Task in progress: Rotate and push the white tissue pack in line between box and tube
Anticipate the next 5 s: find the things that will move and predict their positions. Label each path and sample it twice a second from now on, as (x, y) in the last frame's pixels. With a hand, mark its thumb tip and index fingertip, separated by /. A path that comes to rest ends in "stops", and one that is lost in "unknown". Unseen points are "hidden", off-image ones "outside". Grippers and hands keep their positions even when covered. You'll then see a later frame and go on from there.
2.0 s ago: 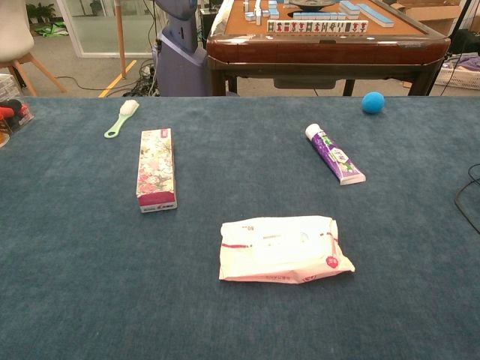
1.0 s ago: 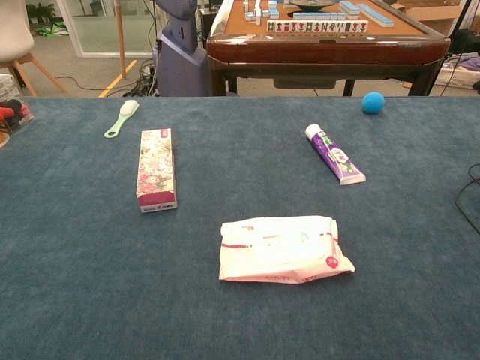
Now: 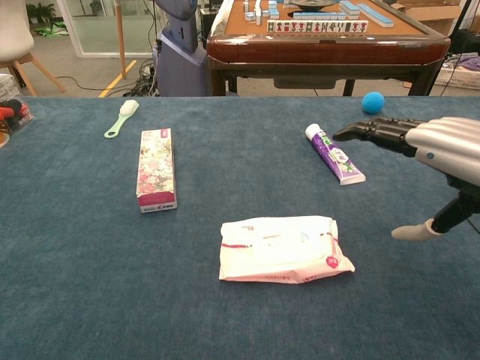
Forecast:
white and pink tissue pack: (282, 250) (282, 250) (282, 250) (282, 250) (281, 247) (281, 238) (282, 231) (281, 229) (275, 222) (268, 210) (263, 200)
silver and black robot hand: (393, 234)/(334, 137) (357, 256)/(293, 166) (335, 263)/(270, 179) (318, 276)/(253, 192) (306, 275)/(244, 194) (310, 251)/(257, 174) (317, 235)/(269, 161) (312, 239)/(261, 164) (303, 228)/(258, 156) (297, 212)/(257, 141) (292, 196)/(257, 127)

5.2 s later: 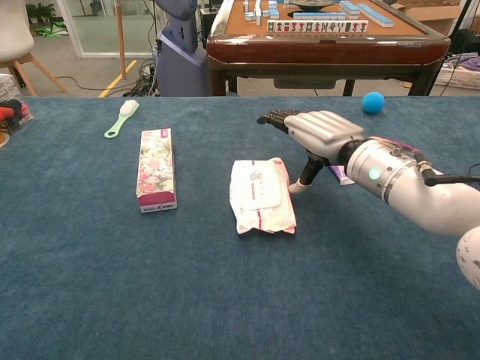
white and pink tissue pack: (262, 196) (260, 195) (260, 195) (260, 195) (260, 195) (259, 182) (261, 171) stops
silver and black robot hand: (289, 189)/(257, 121) (283, 186)/(253, 115) (269, 210)/(229, 133) (255, 230)/(212, 154) (253, 235)/(214, 160) (256, 214)/(225, 140) (261, 198)/(231, 126) (281, 186)/(245, 106) (375, 150)/(329, 55) outside outside

